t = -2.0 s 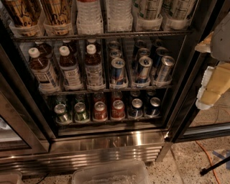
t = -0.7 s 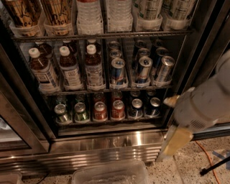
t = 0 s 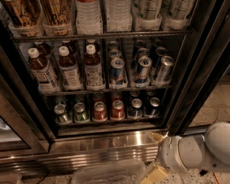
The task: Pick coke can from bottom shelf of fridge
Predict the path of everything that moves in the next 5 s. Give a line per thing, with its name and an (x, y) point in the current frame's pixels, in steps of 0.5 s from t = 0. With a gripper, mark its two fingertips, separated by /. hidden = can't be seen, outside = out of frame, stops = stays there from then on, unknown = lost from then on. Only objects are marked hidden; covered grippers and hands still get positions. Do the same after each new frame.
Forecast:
robot gripper: (137, 183)/(147, 133) (133, 179)/(145, 130) (133, 179)/(144, 130) (127, 171)/(143, 127) (121, 164)/(143, 124) (112, 156)/(138, 120) (102, 145)/(131, 115) (92, 139)/(125, 113) (87, 133)/(123, 113) (87, 132)/(122, 118) (91, 131)/(126, 119)

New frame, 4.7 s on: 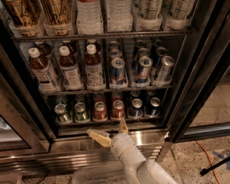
robot gripper: (88, 131)/(122, 119) (93, 131)/(127, 119) (97, 132)/(132, 119) (102, 131)/(135, 119) (105, 128)/(134, 118) (109, 125)/(130, 118) (111, 123)/(128, 118) (110, 122)/(128, 115) (110, 118)/(128, 111) (110, 113)/(128, 107) (110, 110)/(127, 106)

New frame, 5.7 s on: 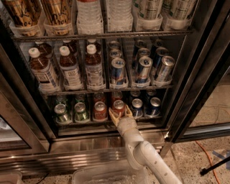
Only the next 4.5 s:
red coke can: (118, 110) (119, 110) (119, 109) (120, 107) (120, 106) (121, 110) (121, 115) (120, 119) (120, 120) (120, 121)
red coke can: (116, 99) (116, 99) (116, 99) (117, 101) (117, 103) (117, 107) (118, 109) stops
robot gripper: (110, 108)/(126, 105) (110, 108)/(126, 105) (110, 107)/(126, 104) (111, 106)/(127, 101) (112, 106)/(128, 99) (112, 111)/(127, 102) (112, 117)/(127, 105) (112, 122)/(126, 108) (112, 123)/(126, 109) (111, 125)/(126, 110)

